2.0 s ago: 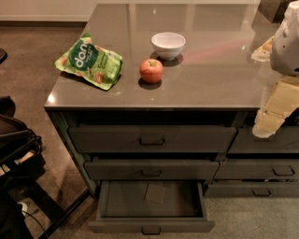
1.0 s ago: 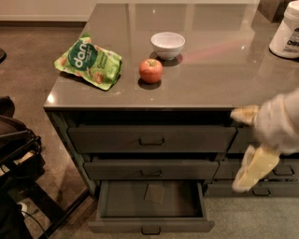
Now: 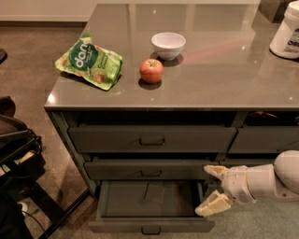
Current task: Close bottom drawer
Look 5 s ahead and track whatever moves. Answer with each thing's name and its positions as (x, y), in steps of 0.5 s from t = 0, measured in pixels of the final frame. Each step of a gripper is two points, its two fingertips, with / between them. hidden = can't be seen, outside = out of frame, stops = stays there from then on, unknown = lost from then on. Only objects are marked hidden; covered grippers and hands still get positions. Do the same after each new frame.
robot gripper: (205, 168)/(198, 212) (200, 180)/(197, 197) (198, 186)/(198, 189) (196, 189)/(196, 192) (192, 194)/(192, 197) (184, 192)/(184, 195) (175, 202)/(175, 205) (173, 206)/(173, 209) (172, 214)/(172, 217) (172, 222)/(172, 225) (173, 228)/(173, 231)

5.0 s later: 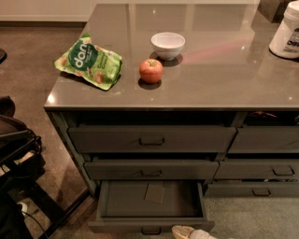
dark gray drawer with black handle: (151, 206) (151, 205) (151, 202) (151, 198) (151, 193) (151, 192) (151, 192) (151, 188) (151, 184) (151, 180) (151, 180)
robot gripper: (173, 228)/(173, 231) (172, 227)/(172, 230) (171, 221)/(170, 224) (169, 214)/(169, 217) (169, 208)/(169, 211) (169, 208)/(168, 211) (169, 207)/(168, 210) (168, 203)/(167, 206) (165, 197)/(164, 199) (161, 189)/(160, 192) (163, 193)/(162, 196)

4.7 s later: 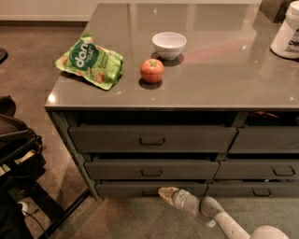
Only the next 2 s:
robot gripper: (160, 189)/(159, 192) (164, 195)/(163, 198) (169, 201)/(167, 206) (174, 205)/(169, 213) (179, 210)/(171, 221)

